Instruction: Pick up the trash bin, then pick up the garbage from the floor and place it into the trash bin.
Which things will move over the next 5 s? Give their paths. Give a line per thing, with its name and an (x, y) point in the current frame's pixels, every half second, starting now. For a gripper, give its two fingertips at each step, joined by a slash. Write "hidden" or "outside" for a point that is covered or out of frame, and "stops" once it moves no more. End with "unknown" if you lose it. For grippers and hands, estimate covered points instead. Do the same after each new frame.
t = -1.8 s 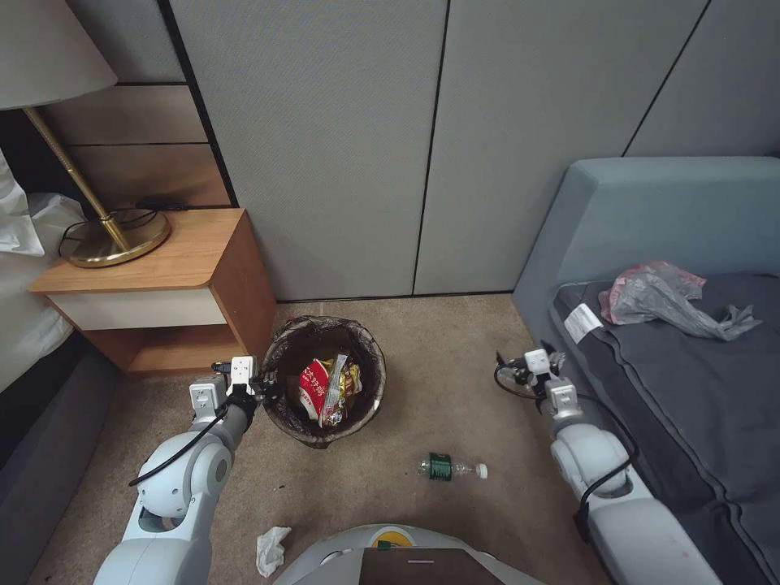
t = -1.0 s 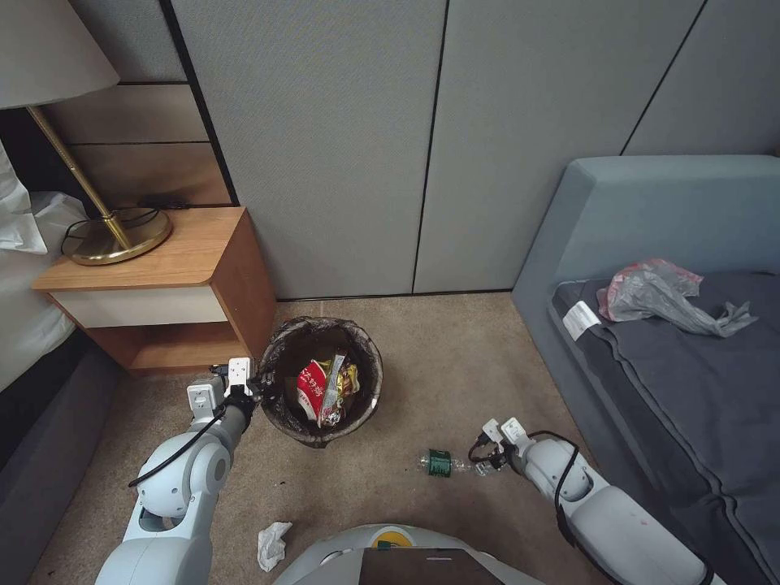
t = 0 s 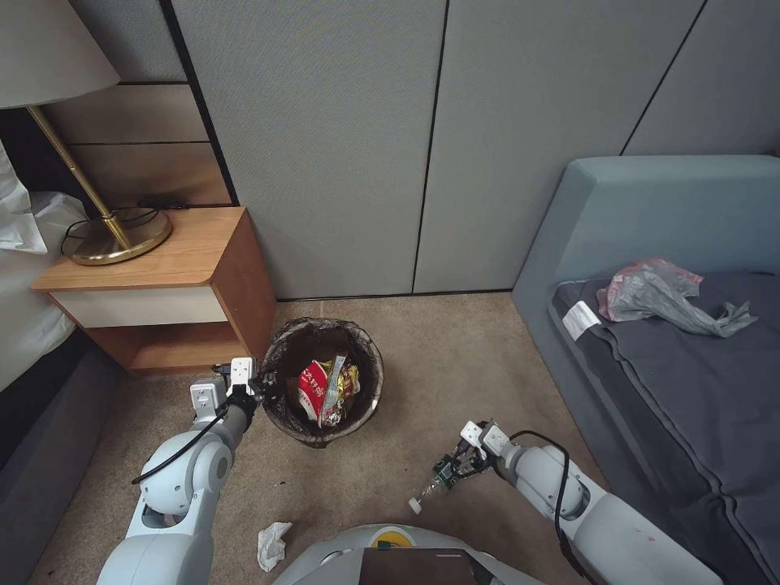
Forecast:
clear plastic bottle with green label: (441, 480) (444, 485) (444, 485) (444, 485) (444, 487) (445, 485) (446, 479) (447, 466) (440, 383) (388, 328) (325, 335)
robot's right gripper: (476, 425)/(453, 458) (447, 411)/(424, 445) (429, 434)/(410, 473) (430, 453)/(413, 496) (437, 464)/(421, 507) (452, 469)/(436, 510) (449, 466)/(436, 497) (445, 463)/(439, 474) (437, 370)/(429, 377) (404, 302)/(394, 306) (369, 288)/(358, 295)

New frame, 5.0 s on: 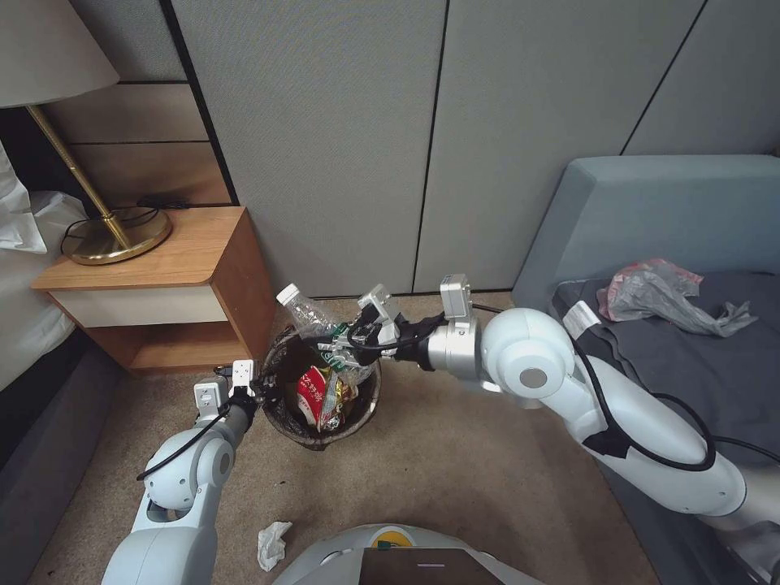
clear plastic bottle with green label: (325, 335) (330, 352) (331, 374) (328, 390) (326, 387) stops
crumpled white tissue: (272, 545) (272, 545) (272, 545) (272, 545) (272, 545) (272, 545) (272, 545) (273, 544) (280, 538) (291, 528) (308, 518)
robot's right gripper: (369, 288)/(358, 295) (321, 361)/(312, 370) (336, 346)/(312, 362) (346, 339)/(312, 360) (374, 292)/(338, 305) (484, 256)/(442, 263) (583, 321)/(530, 317) (548, 328)/(498, 326) (541, 326)/(492, 325) (537, 323)/(489, 322) (536, 322)/(488, 322)

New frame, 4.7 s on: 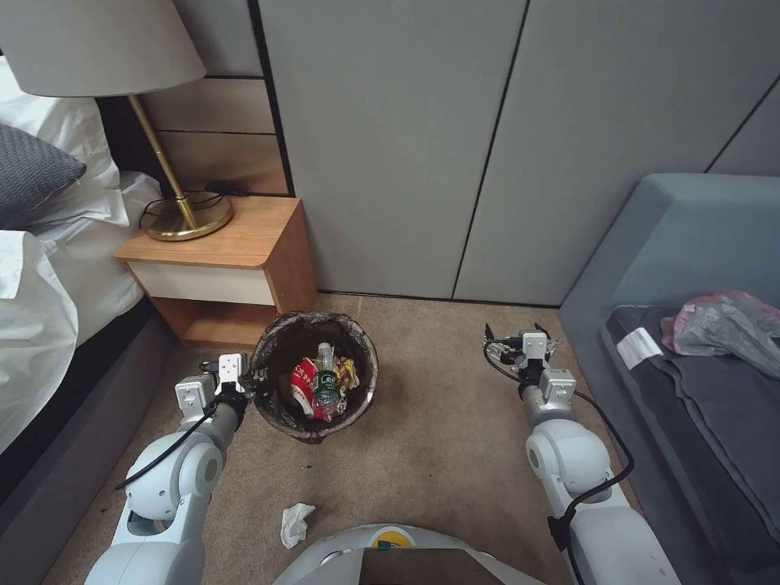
crumpled white tissue: (295, 524) (316, 513) (338, 502) (358, 493) (377, 491) (395, 489) (399, 488) (397, 452) (396, 425) (395, 420) (395, 416)
small red wrapper: hidden hidden hidden (265, 555) (283, 539) (300, 524) (304, 519) (311, 478) (315, 448) (315, 442) (316, 438)
robot's right gripper: (536, 322)/(489, 322) (535, 323)/(487, 322) (533, 323)/(486, 322) (531, 326)/(484, 325) (534, 323)/(488, 321) (534, 324)/(489, 321) (535, 327)/(489, 325) (533, 329)/(488, 326) (533, 330)/(486, 328) (505, 326)/(463, 331) (467, 341)/(429, 348)

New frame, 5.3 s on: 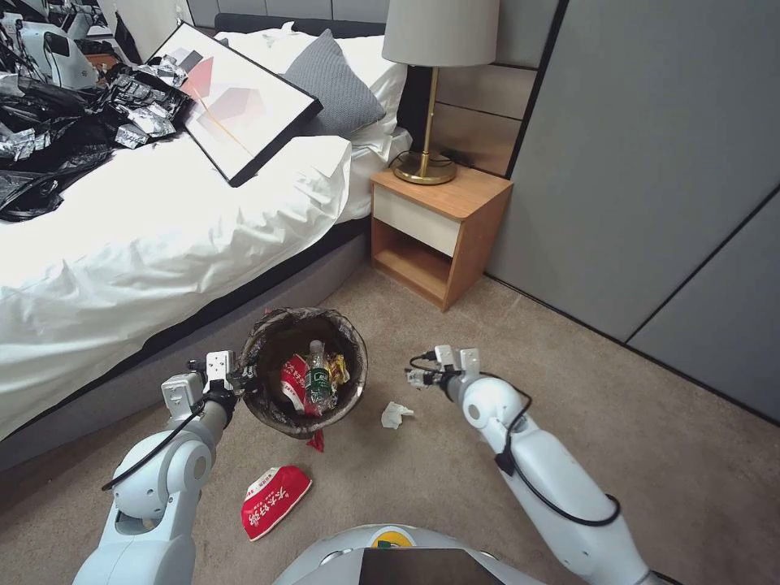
crumpled white tissue: (395, 416) (395, 416) (395, 416) (395, 416) (395, 416) (397, 417) (401, 418) (402, 410) (375, 360) (341, 299) (332, 319)
robot's right gripper: (439, 364)/(404, 368) (428, 410)/(394, 408) (428, 416)/(394, 415) (420, 410)/(386, 410) (417, 415)/(384, 416) (413, 413)/(394, 414) (403, 415)/(402, 415) (405, 409)/(405, 409) (432, 348)/(432, 348) (360, 268)/(359, 268) (325, 334)/(325, 334)

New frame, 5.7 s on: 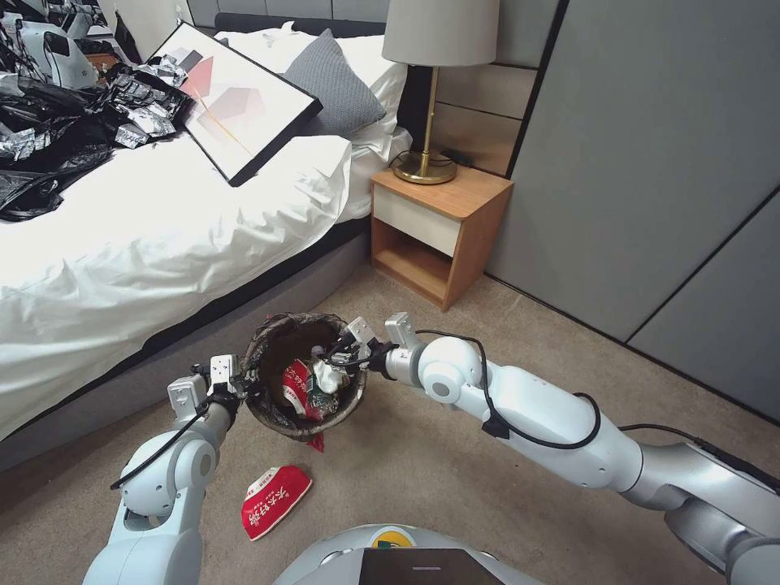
small red wrapper: (316, 438) (316, 438) (316, 438) (321, 436) (329, 434) (339, 431) (353, 428) (369, 426) (391, 426) (415, 428) (436, 433)
robot's right gripper: (330, 343)/(316, 355) (334, 323)/(300, 346) (470, 223)/(425, 236) (543, 290)/(494, 290) (527, 306)/(481, 305) (527, 314)/(480, 313) (533, 309)/(486, 308) (531, 309)/(484, 308) (531, 309)/(484, 308) (528, 310)/(482, 310) (518, 313)/(474, 313)

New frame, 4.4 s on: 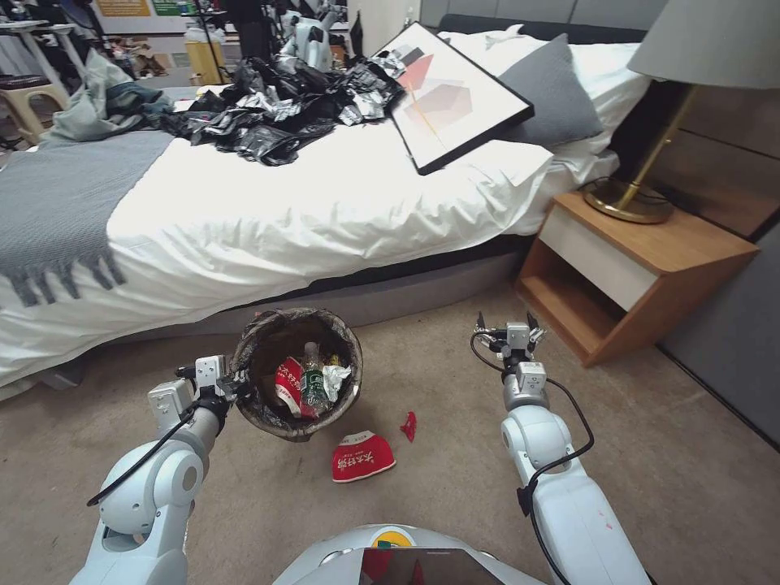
small red wrapper: (409, 427) (435, 433) (439, 434) stops
robot's right gripper: (529, 310)/(483, 309) (523, 311)/(478, 310) (463, 360)/(426, 356) (446, 403)/(412, 397) (449, 410)/(414, 404) (461, 429)/(426, 422) (459, 441)/(424, 433) (455, 453)/(427, 448) (447, 452)/(430, 449) (441, 451)/(435, 450) (438, 448)/(438, 448)

